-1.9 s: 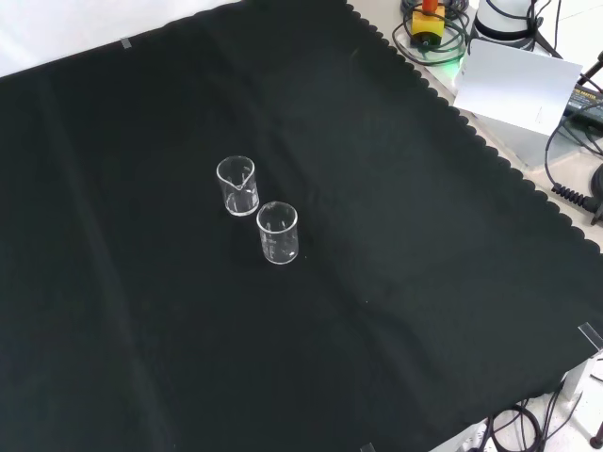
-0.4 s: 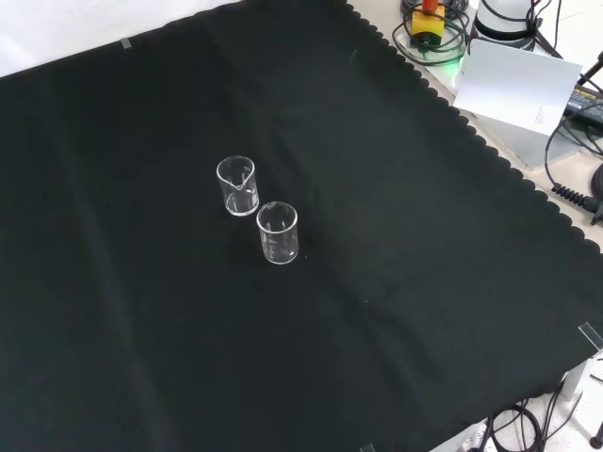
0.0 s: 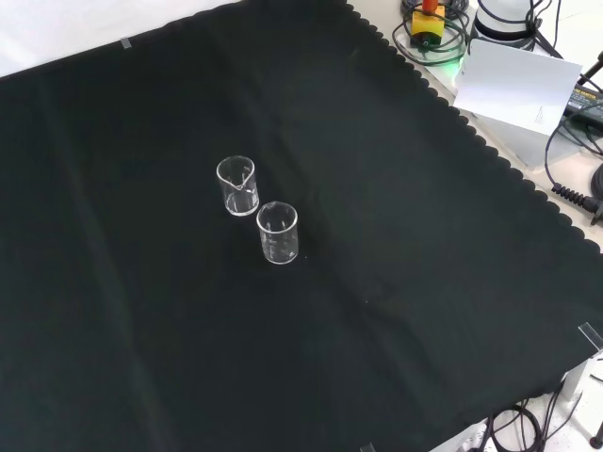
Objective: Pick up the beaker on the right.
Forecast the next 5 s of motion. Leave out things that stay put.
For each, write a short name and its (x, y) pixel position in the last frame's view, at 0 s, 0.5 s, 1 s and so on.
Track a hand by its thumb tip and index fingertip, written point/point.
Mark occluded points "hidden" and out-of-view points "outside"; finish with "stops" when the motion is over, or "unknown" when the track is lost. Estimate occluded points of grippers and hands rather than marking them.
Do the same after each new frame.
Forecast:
white and black robot hand: outside outside (263, 40)/(193, 20) (254, 75)/(182, 58) (246, 104)/(174, 91) (245, 120)/(175, 116) (252, 130)/(183, 132) (257, 138)/(191, 145) (261, 148)/(195, 156) (262, 156)/(196, 165) (263, 157)/(195, 166)

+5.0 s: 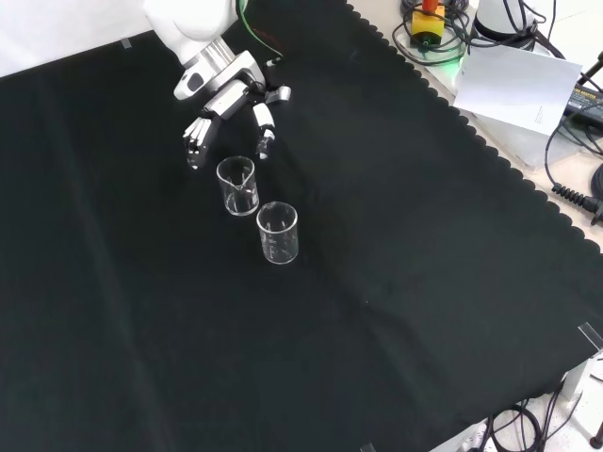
white and black robot hand: (263, 157)/(195, 166) (264, 165)/(196, 174) (260, 168)/(195, 177) (262, 171)/(199, 182) (263, 175)/(199, 184) (264, 179)/(200, 187) (264, 181)/(200, 187) (262, 183)/(200, 190) stops

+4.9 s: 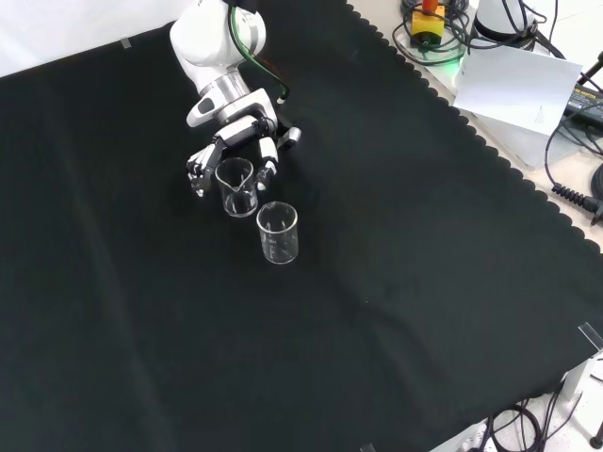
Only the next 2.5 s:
clear glass beaker: (236, 187) (236, 187) (238, 186) (238, 179) (237, 163) (238, 154)
white and black robot hand: (261, 187)/(201, 192) (259, 188)/(199, 193) (263, 187)/(212, 192) (264, 180)/(217, 185) (264, 166)/(213, 169) (268, 157)/(214, 161)

